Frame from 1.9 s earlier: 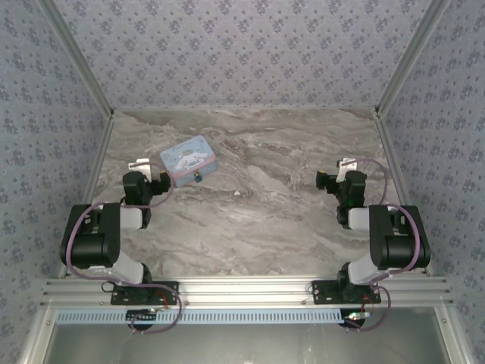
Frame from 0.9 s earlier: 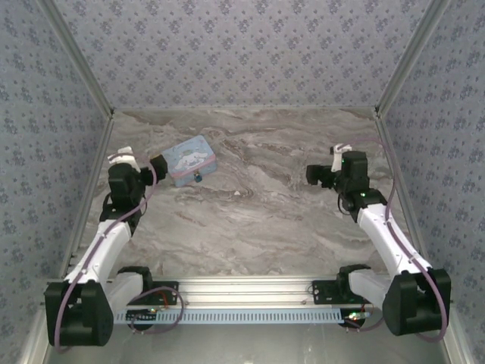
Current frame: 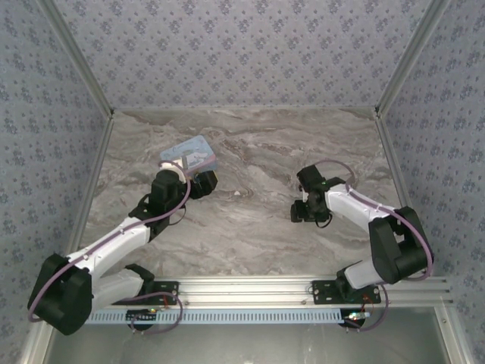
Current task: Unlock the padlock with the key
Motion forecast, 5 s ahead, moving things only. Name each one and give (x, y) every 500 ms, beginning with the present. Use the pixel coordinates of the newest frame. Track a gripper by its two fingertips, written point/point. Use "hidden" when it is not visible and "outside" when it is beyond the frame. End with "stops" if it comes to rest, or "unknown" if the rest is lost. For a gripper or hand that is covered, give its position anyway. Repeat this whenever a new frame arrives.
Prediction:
small metal key: hidden hidden hidden hidden hidden hidden hidden (274, 162) (274, 163) (273, 164) (260, 156)
robot's left gripper: (192, 179)/(213, 173) (191, 178)/(213, 173) (190, 178)/(212, 173) (190, 177)/(212, 172) (192, 174)/(212, 168) (217, 165)/(231, 156) (253, 165)/(261, 158) (260, 165)/(265, 159) (266, 164)/(270, 160) (269, 162)/(271, 161) (253, 157)/(253, 157)
robot's right gripper: (296, 219)/(311, 219) (296, 215)/(306, 215) (297, 216)/(304, 216) (300, 215)/(301, 215) (293, 207)/(294, 208) (283, 173)/(283, 174) (279, 164)/(279, 164) (277, 163)/(277, 164) (277, 164)/(277, 165) (277, 164)/(277, 164) (281, 162)/(286, 166)

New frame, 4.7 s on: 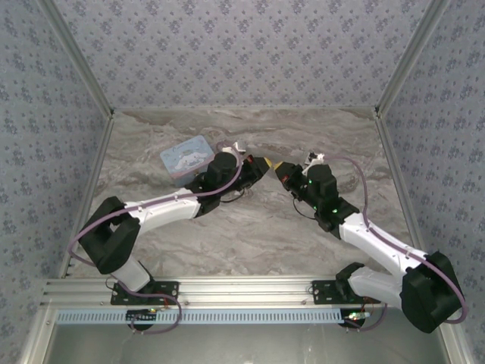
light blue tin box: (189, 161) (189, 161) (189, 161) (189, 161) (189, 161) (189, 161) (189, 161) (189, 161) (192, 162) (200, 165) (231, 177)
small blue padlock: hidden (198, 177) (198, 177) (198, 177) (198, 177) (198, 177) (198, 177) (198, 177) (199, 179) (201, 182) (220, 194)
small metal key: (272, 165) (252, 150) (248, 164) (247, 166) (246, 169) (244, 171) (255, 171) (268, 174) (275, 174) (286, 173) (308, 177)
robot's left gripper: (269, 163)/(269, 163) (248, 149)/(248, 149) (244, 161)/(244, 161) (244, 166)/(245, 166) (245, 166)/(245, 166) (243, 166)/(244, 167) (200, 139)/(222, 141) (194, 149)/(217, 146) (200, 149)/(222, 146) (212, 156)/(233, 156) (243, 176)/(265, 179)
robot's right gripper: (276, 166)/(277, 166) (284, 161)/(289, 164) (262, 171)/(264, 165) (247, 173)/(249, 168) (244, 174)/(245, 171) (244, 174)/(244, 173) (257, 174)/(257, 174) (271, 177)/(271, 177) (272, 178)/(273, 178) (288, 176)/(289, 176) (312, 179)/(312, 179)

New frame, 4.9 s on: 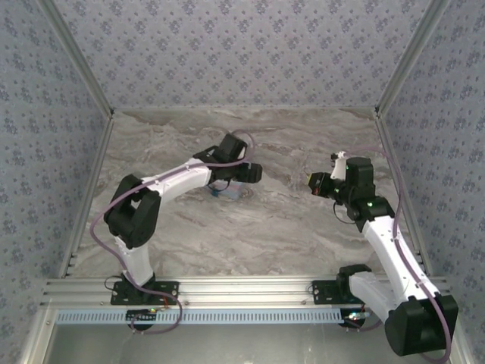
light blue tin box: (227, 177) (247, 179) (247, 179) (247, 179) (248, 177) (248, 172) (248, 170) (248, 169) stops
small blue padlock: (215, 193) (238, 197) (236, 196) hidden hidden (239, 190) hidden hidden hidden hidden hidden
small metal key: (308, 176) (311, 180) (294, 180) (271, 184) (270, 180) (266, 177) (261, 171) (259, 169) stops
robot's left gripper: (236, 172)/(257, 174) (260, 177)/(281, 180) (232, 168)/(254, 171) (223, 200)/(241, 198) (233, 195)/(249, 192) (230, 187)/(243, 184) (231, 183)/(243, 180) (235, 189)/(248, 186) (238, 188)/(248, 186) (239, 188)/(246, 186) (242, 186)/(247, 184)
robot's right gripper: (309, 178)/(309, 178) (313, 182)/(314, 182) (297, 185)/(298, 185) (274, 187)/(274, 187) (273, 182)/(273, 182) (267, 179)/(267, 180) (262, 172)/(263, 172) (260, 170)/(260, 170) stops

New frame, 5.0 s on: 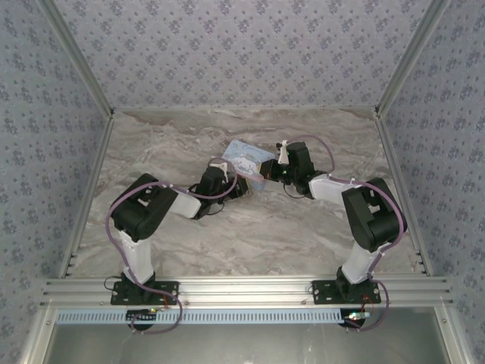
light blue tin box: (248, 166) (248, 168) (250, 170) (253, 172) stops
small metal key: (258, 166) (262, 169) (266, 185) (267, 197) (266, 193) (265, 193) (264, 193) (263, 193) (262, 192) (261, 189) (261, 188)
robot's left gripper: (242, 186)/(247, 184) (243, 186)/(247, 184) (246, 188)/(250, 186) (252, 191)/(254, 188) (254, 190)/(256, 187) (254, 190)/(256, 187) (254, 190)/(256, 188) (253, 191)/(255, 188) (254, 190)/(256, 188) (253, 188)/(255, 185) (254, 186)/(256, 184)
robot's right gripper: (260, 169)/(260, 169) (261, 169)/(261, 169) (267, 197)/(268, 197) (269, 198)/(269, 198) (268, 198)/(268, 198) (266, 197)/(267, 197) (265, 196)/(265, 196) (264, 196)/(265, 196) (264, 195)/(264, 195) (263, 191)/(263, 191) (262, 188)/(263, 188)

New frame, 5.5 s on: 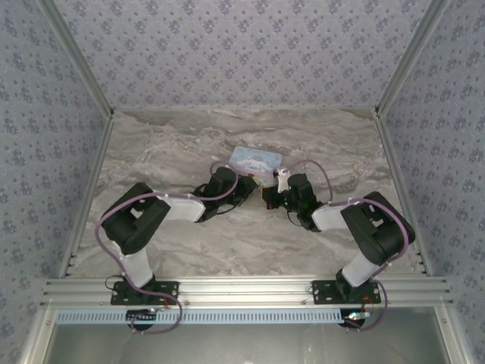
small metal key: (261, 187) (263, 192) (264, 196) (264, 196) (263, 195) (263, 195) (265, 195) (265, 193) (262, 193) stops
robot's left gripper: (255, 187)/(257, 185) (257, 194)/(261, 188) (251, 195)/(256, 185) (249, 197)/(253, 190) (253, 198)/(255, 192) (256, 193)/(259, 186) (258, 189)/(258, 187) (258, 188)/(259, 187) (255, 187)/(256, 186) stops
robot's right gripper: (261, 189)/(262, 189) (265, 196)/(265, 196) (266, 198)/(266, 198) (263, 198)/(264, 198) (262, 198)/(263, 199) (262, 198)/(263, 198) (263, 197)/(263, 197) (267, 195)/(273, 197) (271, 192)/(285, 183) (266, 208)/(275, 194) (265, 202)/(269, 194)

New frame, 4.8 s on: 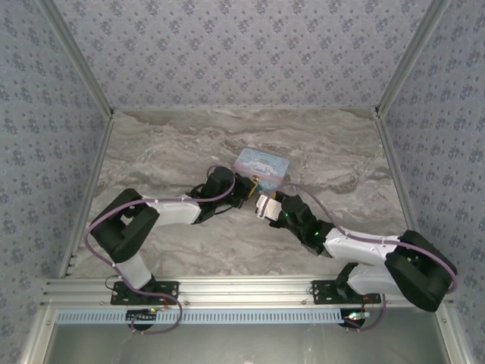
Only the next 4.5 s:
robot's right gripper: (266, 204)/(272, 194) (262, 197)/(265, 191) (262, 193)/(262, 193) (262, 192)/(262, 191) (261, 191)/(261, 191) (260, 197)/(268, 190) (259, 207)/(268, 194) (259, 200)/(265, 189) (258, 196)/(261, 190) (260, 192)/(261, 189)

